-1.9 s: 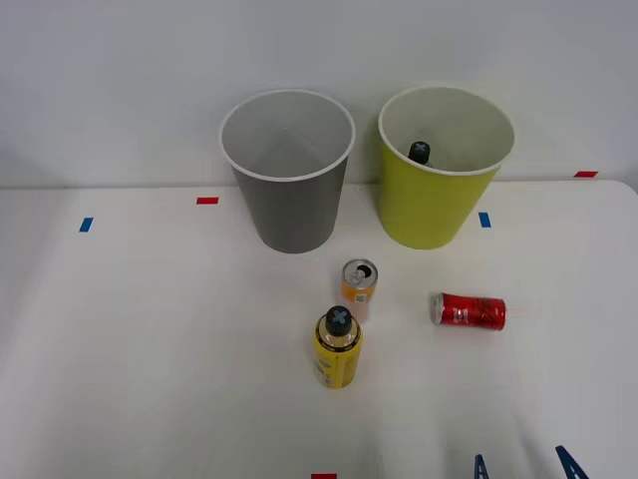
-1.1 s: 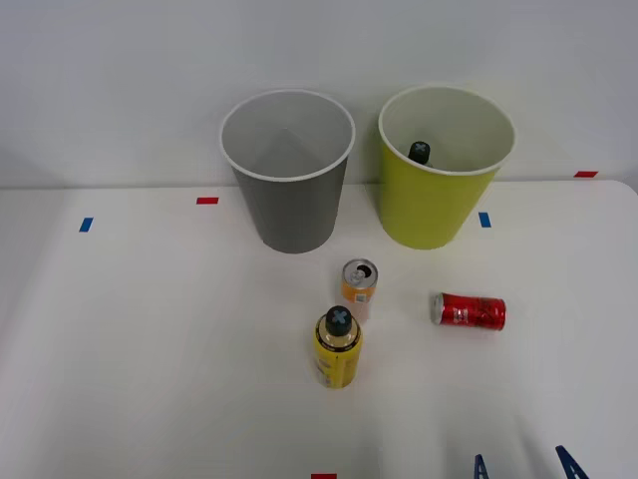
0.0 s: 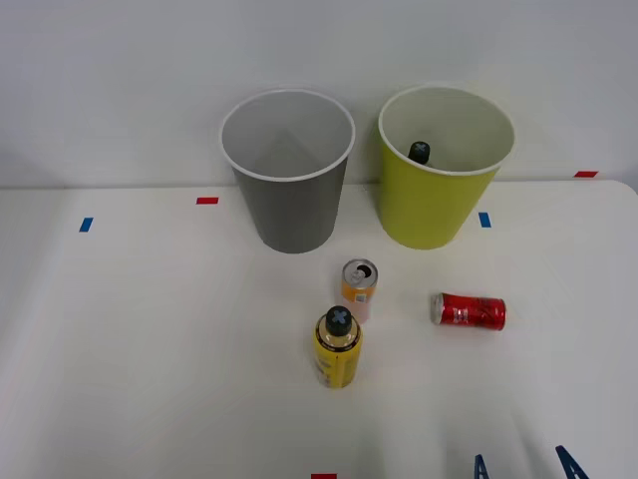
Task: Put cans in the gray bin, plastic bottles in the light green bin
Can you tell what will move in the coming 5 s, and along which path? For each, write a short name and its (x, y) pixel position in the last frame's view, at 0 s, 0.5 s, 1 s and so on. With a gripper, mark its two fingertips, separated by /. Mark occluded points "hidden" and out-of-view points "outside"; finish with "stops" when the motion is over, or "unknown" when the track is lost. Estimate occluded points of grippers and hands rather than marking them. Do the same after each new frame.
robot's right gripper: (483, 460)/(557, 452) (483, 460)/(557, 452) (483, 460)/(557, 452) (478, 458)/(549, 454) (478, 401)/(550, 399) (486, 361)/(563, 362) (502, 336)/(578, 349) (517, 375)/(594, 406) (520, 342)/(574, 403) (503, 295)/(520, 367) (514, 299)/(515, 373)

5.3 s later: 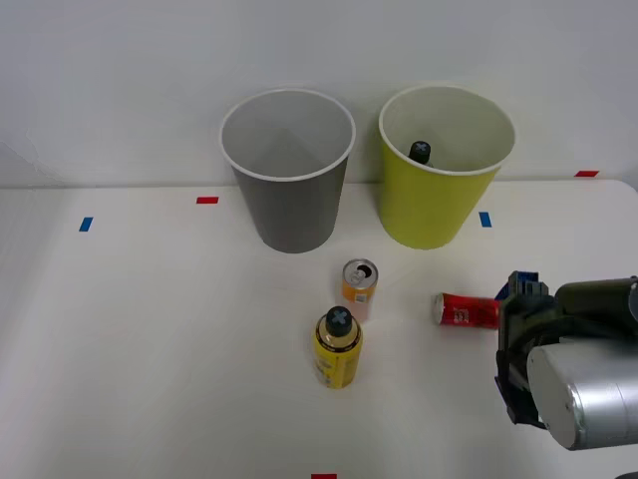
robot's right gripper: (500, 301)/(498, 374) (496, 300)/(489, 368) (485, 292)/(478, 355) (478, 290)/(471, 351) (476, 292)/(470, 352) (475, 292)/(469, 352) (474, 292)/(468, 352) (475, 287)/(468, 347) (477, 287)/(470, 347) (474, 289)/(469, 348) (475, 296)/(472, 340)

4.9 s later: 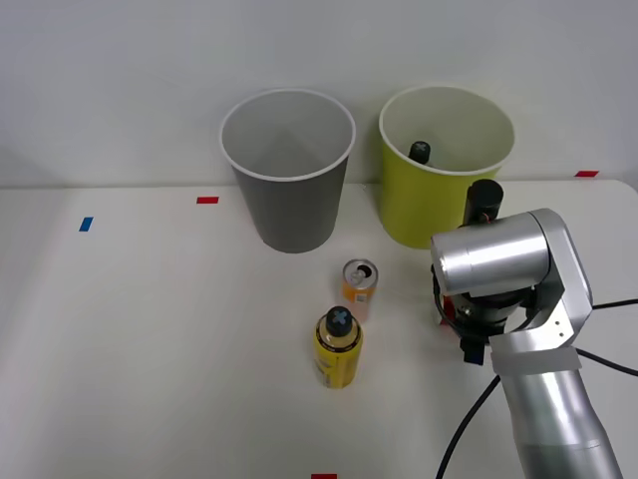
red soda can: (470, 311) (469, 311) (469, 312) (478, 298) (480, 255) (486, 211) (484, 181) (430, 143) (367, 90) (312, 65) hidden
robot's right gripper: (476, 290)/(471, 346) (473, 305)/(472, 328) (471, 312)/(471, 320) (473, 291)/(474, 299) (474, 246)/(479, 253) (481, 200)/(488, 204) (475, 165)/(483, 168) (415, 117)/(425, 119) (349, 72)/(359, 74) (285, 49)/(295, 50) (272, 57)/(281, 57)

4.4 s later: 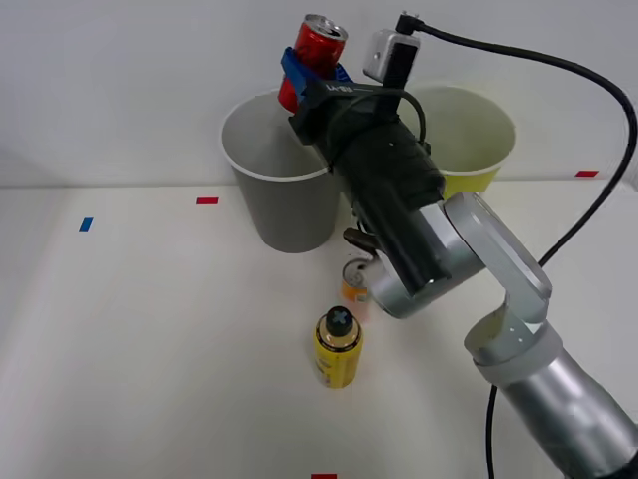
robot's right gripper: (295, 51)/(305, 52) (273, 57)/(282, 57) (263, 56)/(287, 55) (241, 47)/(309, 47) (262, 45)/(331, 47) (359, 113)/(430, 113) (445, 166)/(515, 175) (486, 205)/(556, 217) (496, 237)/(559, 253) (495, 281)/(549, 296) (499, 324)/(551, 329)

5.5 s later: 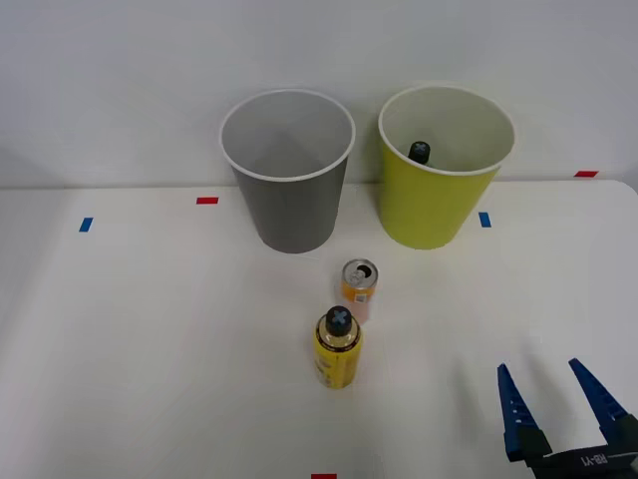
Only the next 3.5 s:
robot's right gripper: (506, 369)/(571, 364) (508, 386)/(577, 382) (493, 405)/(566, 399) (488, 428)/(567, 425) (480, 440)/(558, 435) stops

